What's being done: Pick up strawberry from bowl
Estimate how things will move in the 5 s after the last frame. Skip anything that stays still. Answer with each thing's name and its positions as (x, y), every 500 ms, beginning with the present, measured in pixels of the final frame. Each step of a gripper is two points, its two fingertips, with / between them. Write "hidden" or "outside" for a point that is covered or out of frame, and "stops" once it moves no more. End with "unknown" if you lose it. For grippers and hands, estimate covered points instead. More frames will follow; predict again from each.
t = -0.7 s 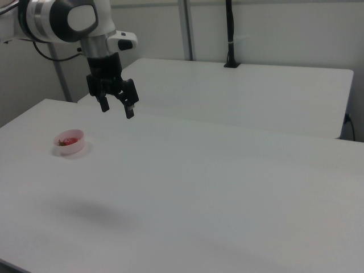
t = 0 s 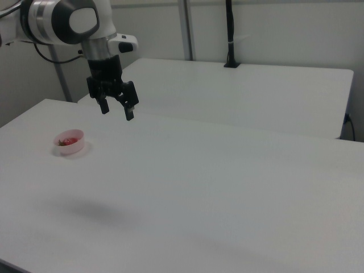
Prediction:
red strawberry: (68, 142) (68, 142) (68, 142) (68, 142) (68, 142) (68, 142) (68, 142) (68, 140) (79, 130) (109, 143) (134, 159)
gripper: (130, 119)/(107, 113) (119, 121)/(97, 117) (91, 123)/(74, 117) (79, 131)/(65, 124) (78, 136)/(66, 131) (76, 145)/(65, 140) (72, 149)/(61, 145) (73, 146)/(66, 144) (76, 130)/(69, 127) (126, 149)/(118, 148) (139, 165)/(130, 163)

